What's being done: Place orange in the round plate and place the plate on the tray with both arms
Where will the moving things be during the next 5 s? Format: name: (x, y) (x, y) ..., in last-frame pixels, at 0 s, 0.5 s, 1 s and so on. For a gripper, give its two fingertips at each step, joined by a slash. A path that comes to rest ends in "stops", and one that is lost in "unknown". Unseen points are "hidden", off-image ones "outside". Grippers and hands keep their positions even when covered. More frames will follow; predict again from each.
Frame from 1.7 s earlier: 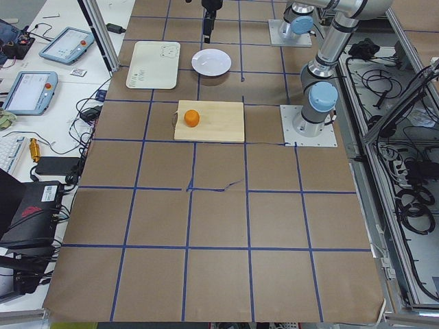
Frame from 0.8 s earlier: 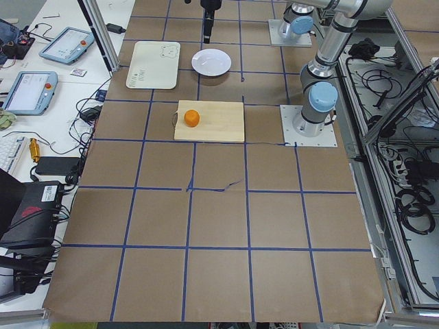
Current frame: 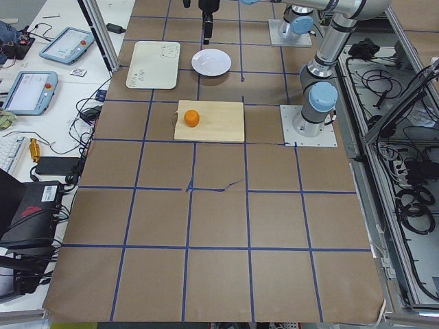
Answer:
orange: (192, 118) (192, 118) (192, 118) (192, 119) (193, 121) (191, 114) (187, 101) (191, 82) (208, 56) stops
robot's left gripper: (207, 46)/(205, 32) (208, 48)/(206, 35) (202, 72)/(200, 58) (189, 105)/(188, 92) (197, 128)/(196, 114) (199, 130)/(198, 118) (194, 123)/(193, 114) (198, 87)/(196, 79) (216, 63)/(214, 56) (221, 66)/(219, 58) (209, 65)/(206, 53)

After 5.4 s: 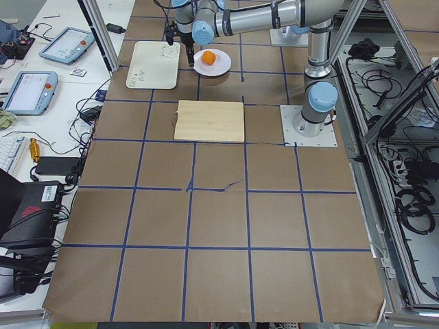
orange: (209, 58) (207, 59) (206, 60) (206, 59) (206, 59) (206, 58) (203, 59) (198, 59) (173, 52) (151, 47) (152, 55)
white round plate: (211, 62) (211, 62) (211, 62) (211, 62) (211, 62) (211, 62) (206, 58) (197, 54) (173, 47) (151, 43) (151, 51)
robot's left gripper: (194, 67)/(191, 53) (201, 48)/(199, 34) (201, 41)/(200, 27) (204, 41)/(203, 27) stops
robot's right gripper: (200, 24)/(201, 17) (207, 45)/(208, 39) (215, 55)/(216, 50) (217, 60)/(218, 55) (215, 61)/(217, 58) (214, 60)/(215, 59) (211, 57)/(212, 57) (201, 50)/(201, 50) (176, 39)/(176, 39) (157, 41)/(158, 41) (158, 49)/(158, 49)

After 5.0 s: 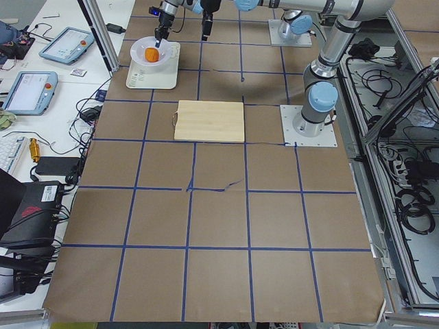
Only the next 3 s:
white round plate: (151, 51) (151, 56) (150, 60) stops
robot's right gripper: (158, 49)/(158, 49) (157, 49)/(159, 49) (153, 38)/(159, 37) (158, 20)/(164, 15) (178, 2)/outside outside outside

